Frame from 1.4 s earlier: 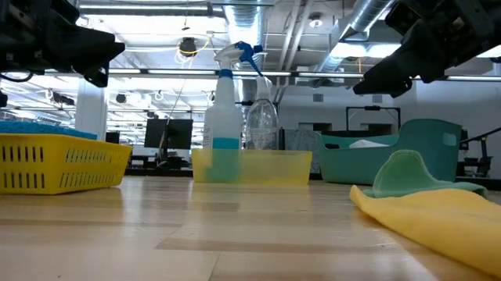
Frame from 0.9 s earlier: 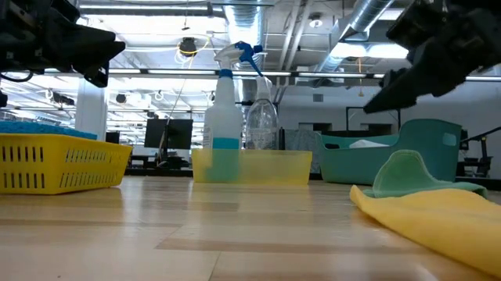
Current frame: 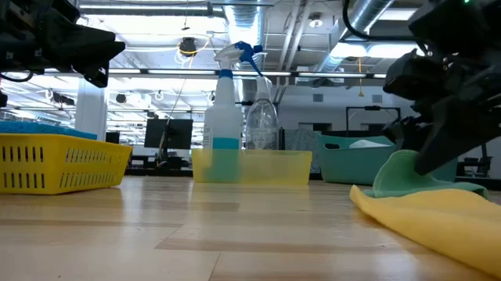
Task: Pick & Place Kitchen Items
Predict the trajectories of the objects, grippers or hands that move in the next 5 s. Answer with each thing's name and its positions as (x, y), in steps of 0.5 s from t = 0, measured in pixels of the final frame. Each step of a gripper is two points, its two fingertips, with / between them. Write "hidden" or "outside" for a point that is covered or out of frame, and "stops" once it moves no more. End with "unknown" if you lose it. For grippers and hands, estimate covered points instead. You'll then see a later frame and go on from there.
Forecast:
green cloth: (416, 180) (387, 164) (357, 148) (332, 130) (344, 110) (365, 89) (381, 101) (394, 121) (397, 132) (393, 137) (389, 140)
robot's right gripper: (413, 170)/(391, 175) (394, 167)/(393, 167) (342, 123)/(342, 123) (327, 88)/(327, 88) (343, 65)/(343, 65) (364, 43)/(364, 43) (385, 59)/(385, 59) (399, 90)/(399, 90) (399, 113)/(399, 113) (403, 121)/(403, 121) (392, 111)/(392, 111)

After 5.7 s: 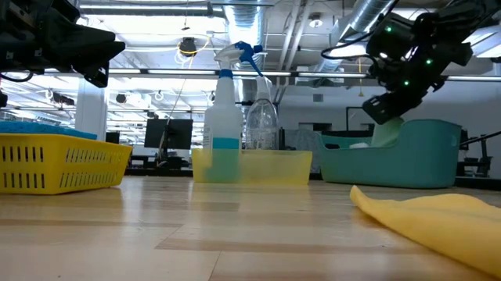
green cloth: (387, 141) (382, 145) (379, 148) (376, 149) stops
robot's right gripper: (384, 117)/(384, 117) (375, 129)/(375, 129) (363, 151)/(363, 151) (357, 147)/(360, 146) (349, 148)/(360, 146) (339, 141)/(351, 141) (344, 113)/(355, 117) (357, 94)/(360, 104) (405, 68)/(383, 90) (457, 54)/(402, 98) (467, 171)/(405, 187)

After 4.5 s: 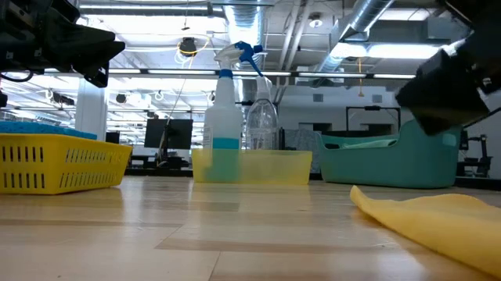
yellow cloth: (448, 223) (448, 225) (448, 226) (448, 228) (436, 233) (420, 207) (417, 150) (401, 145) (359, 138) (360, 113) (359, 101)
robot's right gripper: (457, 54)/(402, 98) (467, 171)/(405, 187) (452, 221)/(406, 220) (425, 229)/(409, 226) (391, 215)/(391, 214) (357, 153)/(357, 153) (372, 57)/(372, 57) (365, 55)/(365, 55) (330, 66)/(330, 66) (344, 45)/(344, 45) (346, 61)/(346, 61)

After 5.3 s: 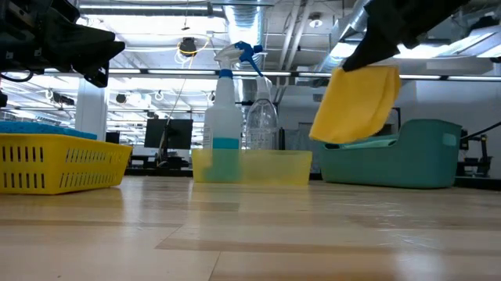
yellow cloth: (356, 104) (361, 90) (367, 82) (371, 81) (378, 103) (381, 133) (374, 145) stops
robot's right gripper: (344, 67)/(344, 67) (346, 66)/(346, 66) (358, 54)/(358, 54) (362, 54)/(362, 54) (368, 77)/(368, 77) (375, 112)/(375, 112) (381, 139)/(381, 139) (377, 141)/(377, 141) (362, 131)/(372, 131) (346, 66)/(343, 75) (375, 82)/(375, 82)

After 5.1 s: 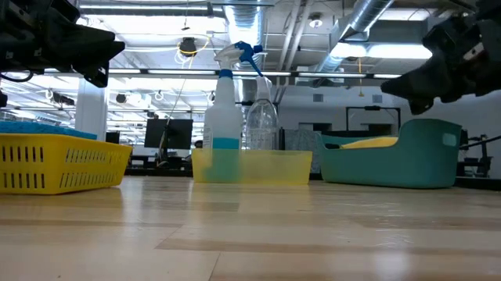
robot's right gripper: (379, 86)/(379, 86) (396, 75)/(396, 75) (405, 60)/(405, 60) (402, 61)/(402, 61) stops

